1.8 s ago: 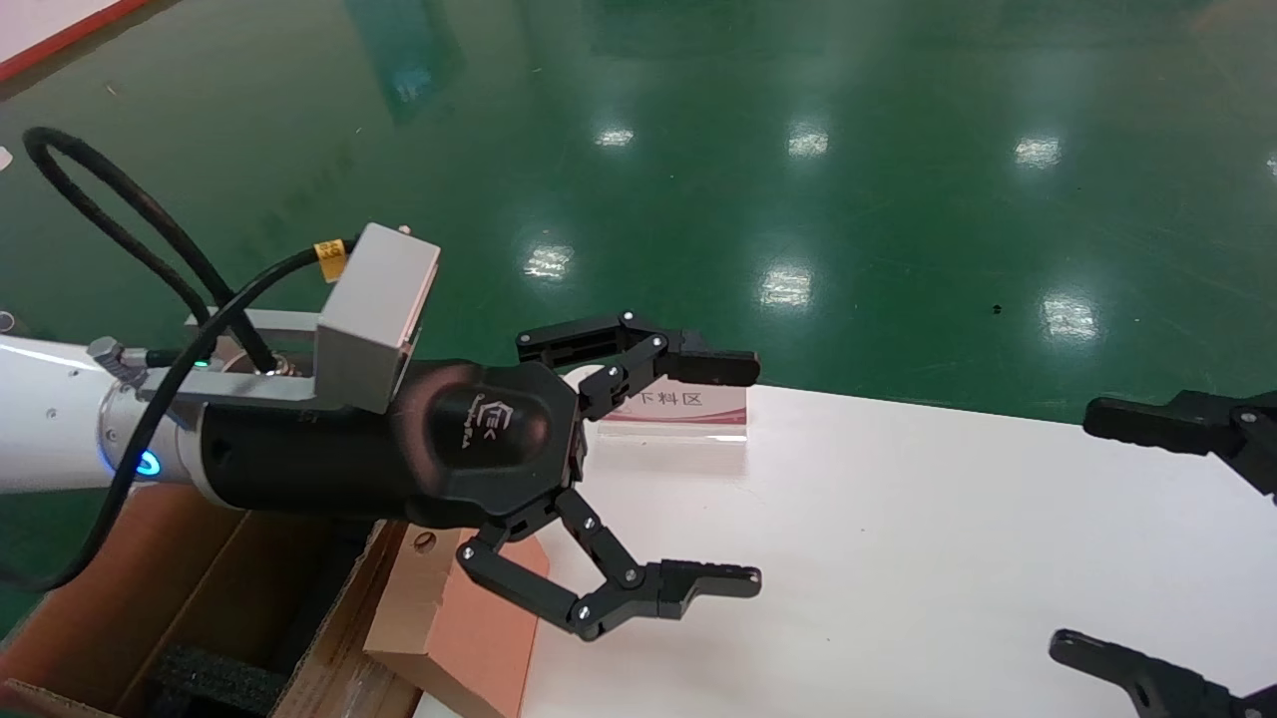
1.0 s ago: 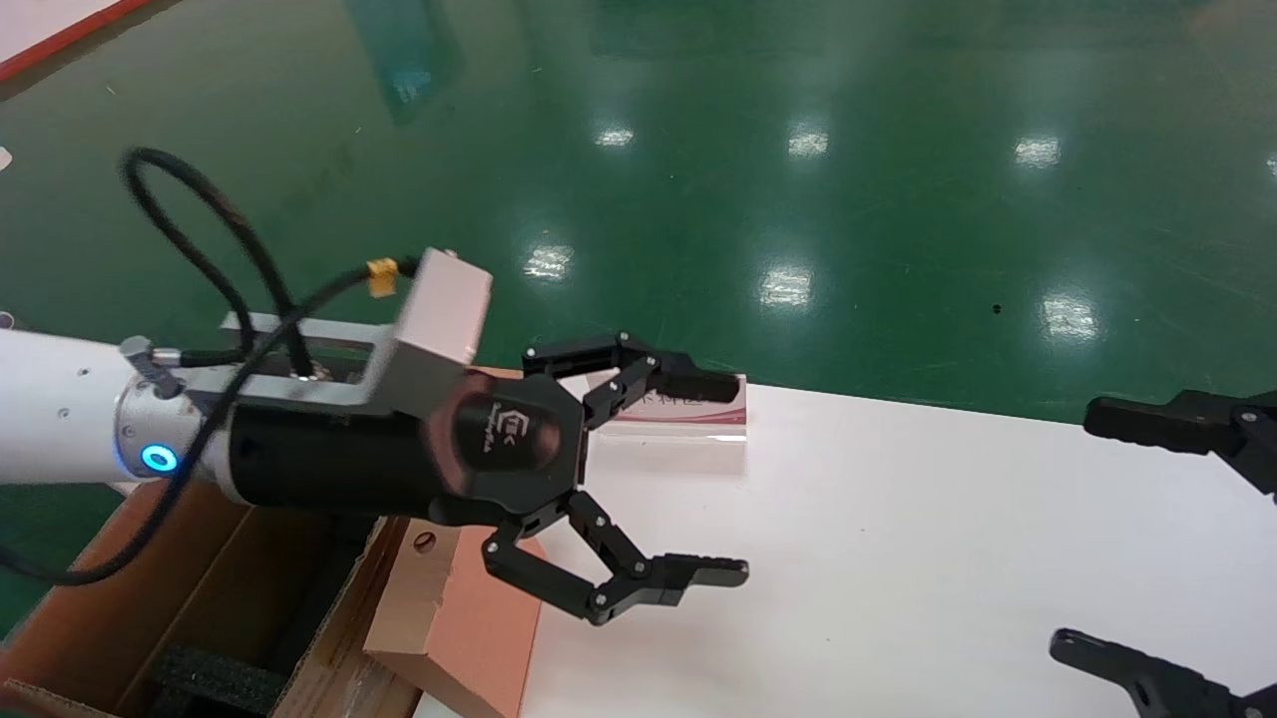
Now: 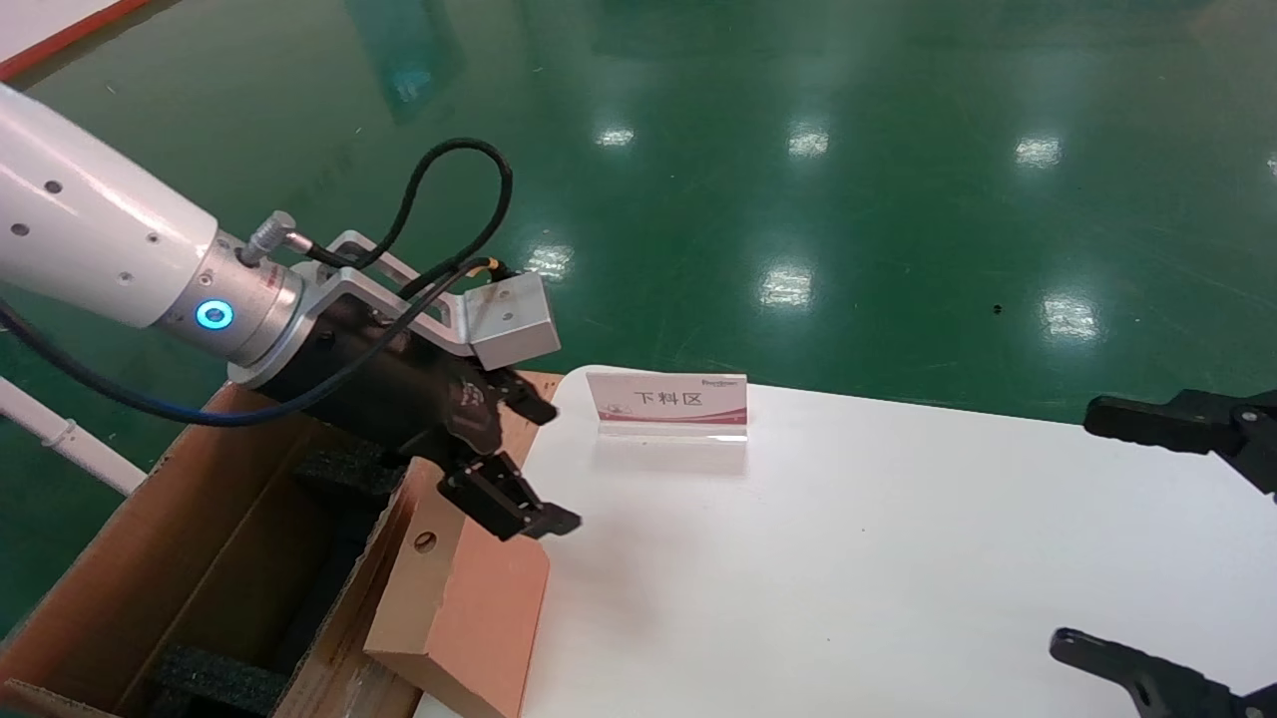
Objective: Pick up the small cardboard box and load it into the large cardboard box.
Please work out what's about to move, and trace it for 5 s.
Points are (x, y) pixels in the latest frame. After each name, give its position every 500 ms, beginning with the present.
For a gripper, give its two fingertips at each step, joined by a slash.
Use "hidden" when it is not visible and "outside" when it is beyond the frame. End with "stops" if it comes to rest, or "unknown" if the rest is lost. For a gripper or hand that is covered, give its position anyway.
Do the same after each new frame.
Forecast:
robot's left gripper: (583, 540)/(577, 446) (510, 546)/(492, 462) (494, 514)/(459, 440) (508, 524)/(468, 452) (513, 503)/(469, 436) (518, 507)/(472, 439) (512, 534)/(468, 464) (514, 557)/(468, 487) (512, 566)/(468, 496) (510, 570)/(465, 501) (513, 584)/(469, 515)

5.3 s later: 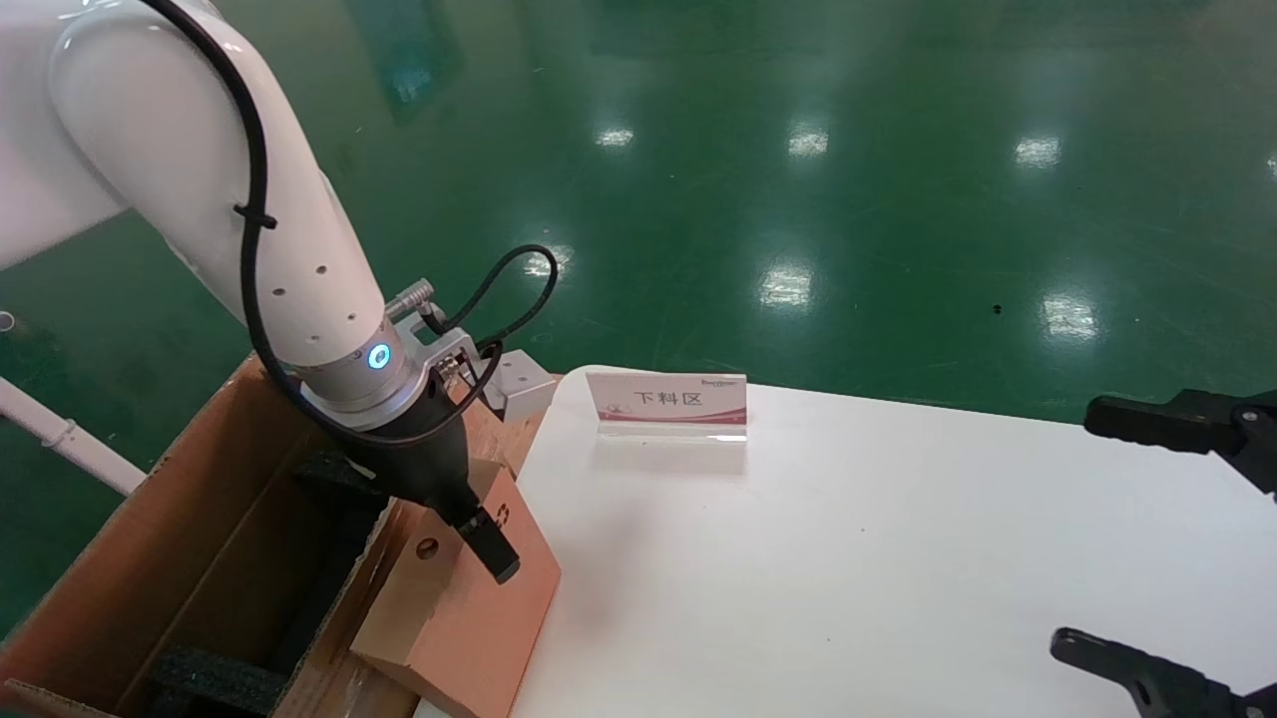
small cardboard box: (461, 594) (465, 594) (459, 586) (469, 440) (322, 293) (259, 336) (225, 427) (192, 519) (183, 514) stops
robot's left gripper: (514, 583)/(471, 515) (511, 580)/(473, 521) (505, 567)/(483, 532) (509, 441)/(491, 419) (388, 279)/(366, 255) (235, 401)/(212, 379) (215, 477)/(194, 459) (246, 483)/(225, 468) (237, 485)/(216, 471) (227, 478)/(207, 463) (225, 476)/(204, 462)
robot's right gripper: (1222, 677)/(1240, 457) (1212, 663)/(1229, 462) (1183, 616)/(1198, 485) (1169, 565)/(1175, 520) (1169, 547)/(1170, 536) (1169, 548)/(1171, 535) (1170, 570)/(1177, 516) (1187, 623)/(1202, 481) (1214, 666)/(1231, 461) (1222, 677)/(1240, 457) (1222, 677)/(1240, 457)

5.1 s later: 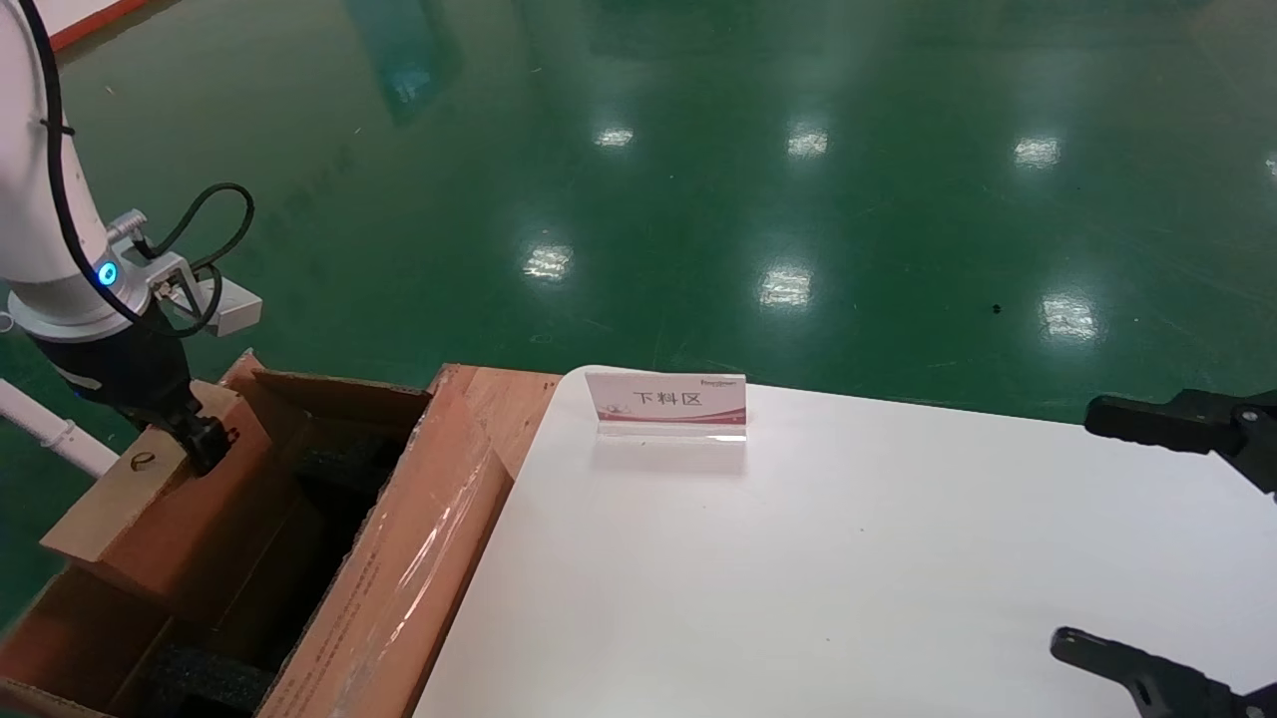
small cardboard box: (180, 511) (189, 539) (190, 548) (211, 557) (254, 584) (291, 616) stops
robot's left gripper: (225, 477)/(205, 463) (229, 498)/(209, 484) (224, 512)/(204, 498) (226, 513)/(196, 493) (256, 497)/(208, 460) (382, 397)/(333, 351) (516, 438)/(476, 389) (698, 558)/(670, 490) (821, 617)/(804, 513) (824, 614)/(824, 457) (770, 604)/(778, 415)

